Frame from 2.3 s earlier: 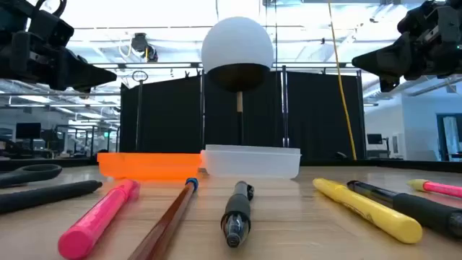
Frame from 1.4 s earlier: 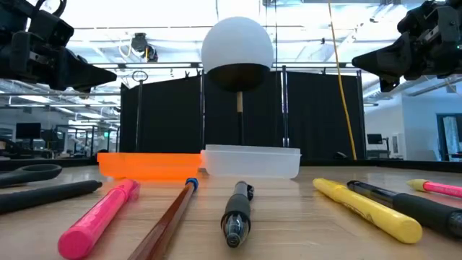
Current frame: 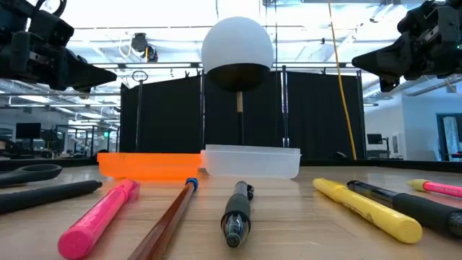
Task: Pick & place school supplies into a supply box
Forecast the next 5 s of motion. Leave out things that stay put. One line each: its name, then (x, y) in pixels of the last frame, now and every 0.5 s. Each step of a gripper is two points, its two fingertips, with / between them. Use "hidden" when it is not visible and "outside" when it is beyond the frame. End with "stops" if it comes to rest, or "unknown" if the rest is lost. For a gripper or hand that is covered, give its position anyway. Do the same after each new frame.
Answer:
robot's left gripper: (117, 76)/(115, 76) (117, 76)/(115, 76) (117, 76)/(115, 76) (118, 66)/(116, 64) (119, 55)/(117, 54) (119, 50)/(117, 48) (119, 55)/(117, 53) (119, 56)/(117, 54) (119, 61)/(117, 60) stops
robot's right gripper: (360, 70)/(360, 70) (360, 70)/(360, 70) (359, 66)/(359, 66) (359, 66)/(359, 66) (345, 23)/(345, 23) (326, 8)/(326, 8) (361, 84)/(361, 84) (381, 118)/(408, 126) (396, 154)/(441, 165) (413, 179)/(457, 190) (414, 173)/outside

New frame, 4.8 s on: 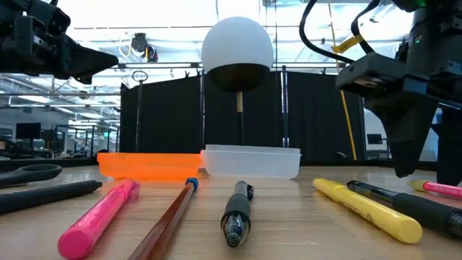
pink pencil with yellow eraser: (443, 188) (443, 188) (445, 188) (448, 188) (413, 147) (292, 40) (243, 112) (227, 140) (232, 143) (237, 147) hidden
robot's right gripper: (416, 179)/outside (431, 196)/outside (450, 223)/outside outside (404, 165)/(405, 165) (253, 42)/(254, 43) (234, 104)/(235, 104) (221, 128)/(222, 129) (235, 141)/(236, 142) (234, 141)/(235, 142) (237, 155)/(238, 156)

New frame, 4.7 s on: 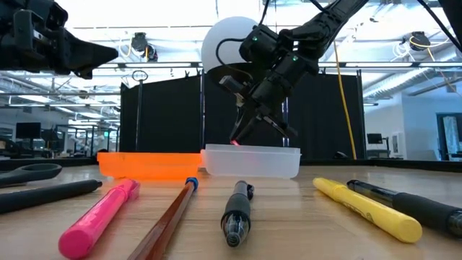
robot's left gripper: (118, 53)/(117, 52) (119, 52)/(117, 51) (119, 53)/(117, 51) (120, 54)/(119, 52) (122, 58)/(121, 57) (123, 62)/(122, 61) (122, 91)/(122, 89) (124, 92)/(125, 92) (110, 72)/(110, 72) (30, 102)/(31, 102) (21, 132)/(38, 134)
robot's right gripper: (233, 141)/(234, 141) (236, 167)/(237, 167) (226, 140)/(235, 147) (238, 124)/(246, 129) (244, 54)/(244, 54) (288, 65)/(288, 65) (318, 74)/(318, 74) (327, 79)/(327, 79) (342, 63)/(342, 63) (342, 61)/(342, 61) (342, 56)/(342, 56)

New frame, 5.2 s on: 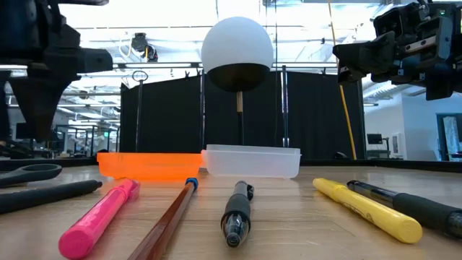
black-handled scissors: (23, 175) (23, 175) (23, 175) (23, 175) (23, 175) (23, 175) (23, 175) (23, 175) (22, 176) (75, 122) (155, 56)
robot's left gripper: outside/(38, 143) outside/(35, 146) (27, 131)/(53, 135) outside outside/(21, 102) (9, 143)/(47, 136) (10, 151)/(43, 146) outside/(18, 187) (13, 201)/(25, 202) (78, 133)/(87, 131) (207, 69)/(213, 65)
robot's right gripper: (342, 56)/(342, 56) (342, 56)/(342, 56) (342, 58)/(342, 58) (342, 58)/(342, 58) (342, 62)/(342, 62) (342, 62)/(342, 62) (342, 63)/(342, 63) (342, 63)/(342, 63) (342, 62)/(342, 62) (342, 65)/(342, 65) (342, 67)/(342, 67)

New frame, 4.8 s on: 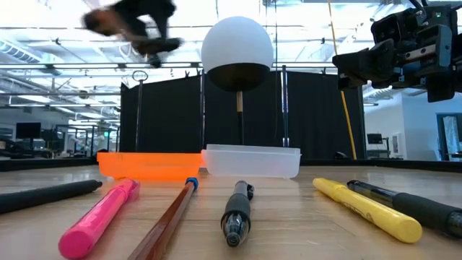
black-handled scissors: (142, 41) (175, 78) (209, 115) (230, 137) hidden hidden hidden hidden hidden hidden hidden
robot's left gripper: (167, 61)/(174, 57) (251, 109)/(256, 106) (238, 140)/(244, 138) (227, 141)/(233, 140) (231, 162)/(238, 161) (229, 156)/(249, 151) (207, 60)/(218, 49) (173, 39)/(173, 38) (135, 74)/(135, 74) (140, 68)/(139, 67) (150, 57)/(150, 56)
robot's right gripper: (342, 67)/(342, 67) (342, 67)/(342, 67) (342, 67)/(342, 67) (342, 67)/(342, 67) (342, 67)/(342, 67) (342, 67)/(342, 67) (342, 62)/(342, 62) (341, 57)/(341, 57) (342, 69)/(342, 69) (328, 66)/(328, 66) (287, 16)/(287, 16)

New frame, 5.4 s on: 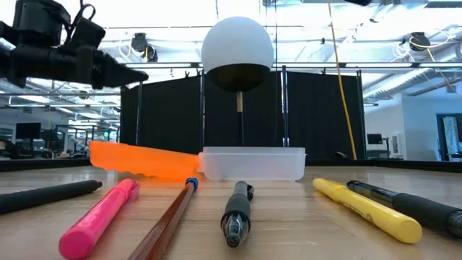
black retractable pen: (407, 206) (407, 206) (407, 206) (407, 206) (407, 206) (418, 204) (446, 199) (453, 195) (399, 151) (296, 98) (251, 119)
robot's right gripper: outside (364, 55)/(364, 55) (337, 104)/(375, 126) (391, 104)/(456, 127) (393, 180)/(454, 199) (388, 234)/(437, 240) outside outside outside (252, 71)/(254, 73) (247, 138)/(249, 139)

